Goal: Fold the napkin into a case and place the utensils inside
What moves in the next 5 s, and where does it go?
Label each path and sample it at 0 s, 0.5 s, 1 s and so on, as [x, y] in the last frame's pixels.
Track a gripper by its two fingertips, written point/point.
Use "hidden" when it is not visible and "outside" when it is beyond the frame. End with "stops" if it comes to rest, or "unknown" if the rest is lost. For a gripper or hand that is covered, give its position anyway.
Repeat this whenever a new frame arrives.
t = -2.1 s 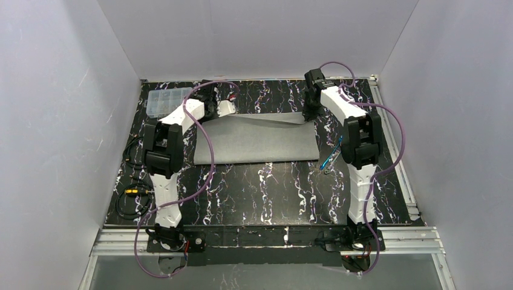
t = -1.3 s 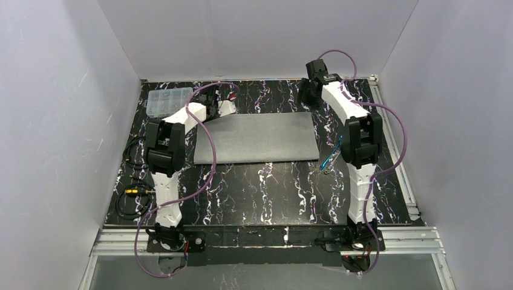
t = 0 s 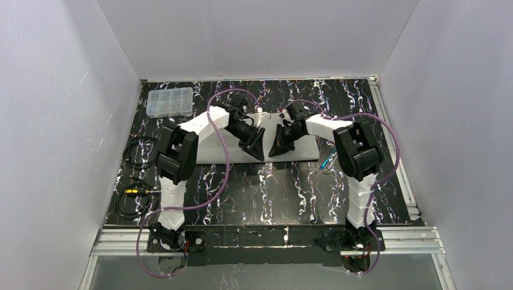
left gripper: [261, 160]/[264, 161] [256, 164]/[259, 164] [234, 165]/[237, 164] [206, 167]/[209, 166] [203, 161]/[207, 160] [205, 159]/[209, 158] [205, 165]/[209, 166] [205, 166]/[209, 166] [204, 165]/[208, 166] [204, 160]/[208, 161] [201, 156]/[207, 157]
right gripper: [269, 156]/[272, 156] [271, 159]/[274, 159] [270, 159]/[274, 159] [270, 159]/[273, 159] [270, 159]/[273, 159] [270, 159]/[273, 159] [273, 158]/[276, 158] [287, 157]/[290, 158] [307, 156]/[310, 157] [310, 137]/[317, 139] [291, 101]/[304, 107]

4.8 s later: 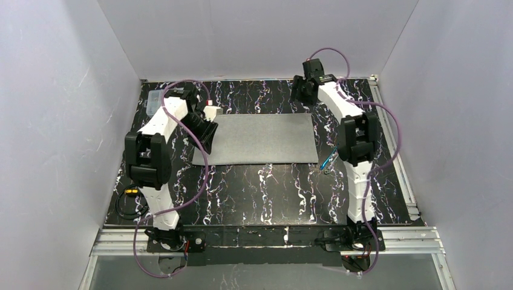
grey cloth napkin: [256, 139] [256, 139] [256, 140] [262, 149] [264, 155] stops
left gripper: [204, 152]/[210, 154] [195, 163]/[200, 163] [197, 171]/[202, 173] [200, 153]/[205, 155] [203, 144]/[208, 147] [206, 138]/[211, 140] [198, 134]/[205, 139] [204, 133]/[212, 139] [205, 135]/[211, 139] [207, 138]/[212, 142] [208, 142]/[212, 144]
right gripper: [291, 100]/[305, 106] [290, 103]/[303, 108] [293, 110]/[305, 114] [302, 134]/[314, 137] [305, 150]/[319, 154] [307, 164]/[323, 168] [314, 169]/[329, 176] [313, 175]/[328, 181] [316, 175]/[325, 180] [320, 175]/[324, 177] [318, 158]/[322, 159]

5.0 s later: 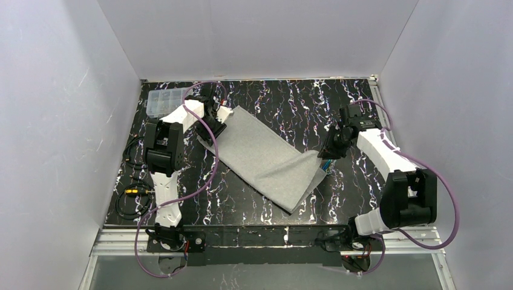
grey cloth napkin: [263, 158] [263, 160] [263, 160] [263, 160] [263, 160] [263, 160] [262, 158] [261, 156] [259, 153] [250, 147] [243, 143]
right gripper: [318, 156]/[321, 158] [318, 167]/[329, 173] [316, 168]/[328, 175] [316, 169]/[326, 175] [317, 173]/[324, 177] [315, 174]/[321, 177] [313, 162]/[317, 165] [311, 151]/[314, 153] [301, 140]/[303, 142] [264, 129]/[267, 130] [243, 118]/[246, 119]

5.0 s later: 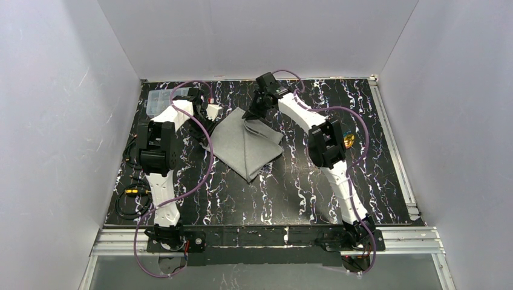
left gripper: [204, 143]/[207, 146] [204, 144]/[207, 147] [204, 144]/[207, 147] [203, 144]/[207, 147] [200, 142]/[205, 145] [194, 134]/[200, 137] [190, 132]/[196, 135] [189, 133]/[195, 135] stops
right gripper: [243, 118]/[245, 119] [229, 112]/[240, 123] [243, 94]/[259, 105] [262, 132]/[276, 140] [263, 146]/[273, 152] [265, 145]/[273, 150] [268, 145]/[272, 148] [251, 142]/[254, 144] [218, 140]/[221, 141] [206, 144]/[211, 146] [203, 136]/[215, 142]

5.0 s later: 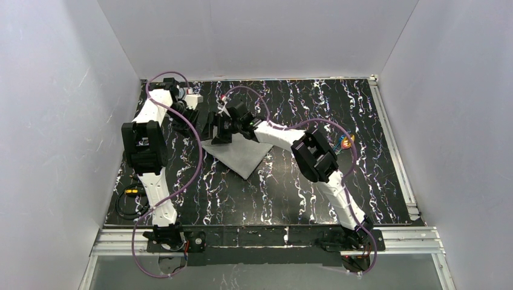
left gripper: [187, 135]/[192, 138] [194, 143]/[200, 145] [195, 143]/[201, 145] [199, 143]/[204, 144] [208, 146]/[214, 147] [204, 138]/[210, 140] [204, 128]/[210, 131] [209, 133]/[215, 135] [213, 137]/[218, 140] [213, 132]/[219, 135] [213, 132]/[219, 135]
right gripper: [201, 139]/[213, 144] [236, 96]/[247, 105] [265, 128]/[274, 131] [271, 133]/[278, 137] [271, 127]/[279, 130] [280, 134]/[286, 137] [286, 132]/[293, 136] [279, 132]/[286, 135] [274, 135]/[280, 137] [276, 141]/[281, 143] [251, 140]/[256, 143]

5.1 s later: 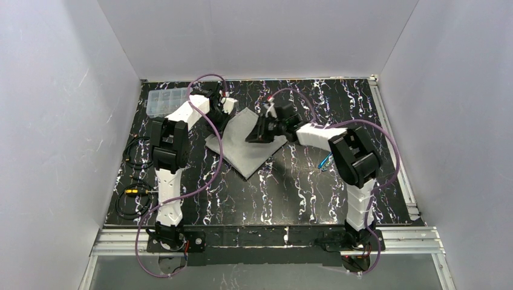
left gripper: [213, 132]/[219, 135] [214, 132]/[220, 135] [215, 122]/[222, 125] [226, 152]/[231, 155] [220, 159]/[224, 161] [204, 146]/[209, 148] [198, 131]/[203, 132] [206, 122]/[214, 124] [223, 117]/[235, 122] [234, 115]/[247, 120] [239, 115]/[249, 119]
right gripper: [246, 140]/[251, 143] [236, 160]/[240, 160] [236, 162]/[240, 163] [236, 163]/[240, 163] [236, 163]/[240, 163] [236, 163]/[240, 163] [243, 149]/[247, 151] [250, 142]/[255, 146] [256, 147]/[260, 149] [259, 151]/[263, 152] [259, 152]/[262, 153]

